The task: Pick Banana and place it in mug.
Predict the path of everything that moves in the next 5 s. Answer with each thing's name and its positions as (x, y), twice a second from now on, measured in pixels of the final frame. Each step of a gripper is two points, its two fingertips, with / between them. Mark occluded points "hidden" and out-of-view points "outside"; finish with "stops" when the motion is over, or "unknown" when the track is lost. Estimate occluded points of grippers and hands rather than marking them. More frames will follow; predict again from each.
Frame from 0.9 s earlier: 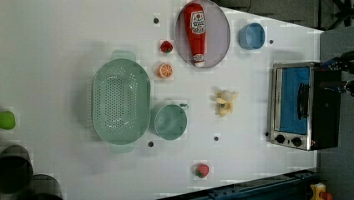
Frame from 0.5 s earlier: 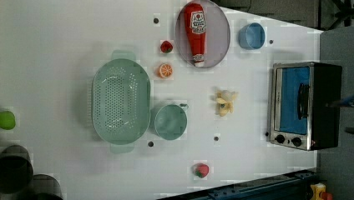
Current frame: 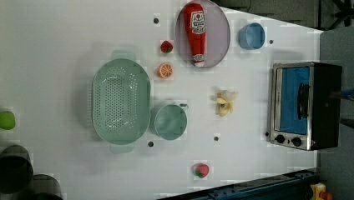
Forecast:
peeled toy banana: (226, 102) (226, 102) (226, 102) (225, 103) (227, 106) (242, 106) (258, 107) (303, 103) (295, 108) (238, 123) (193, 127)
robot gripper: (331, 95)/(352, 119) (254, 99)/(268, 118) (239, 98)/(252, 115) (227, 97)/(239, 113) (221, 102)/(231, 113) (237, 102)/(247, 112) (253, 102)/(264, 111) (299, 99)/(311, 110) (289, 104)/(304, 115) (232, 119)/(246, 130) (189, 123)/(201, 134)

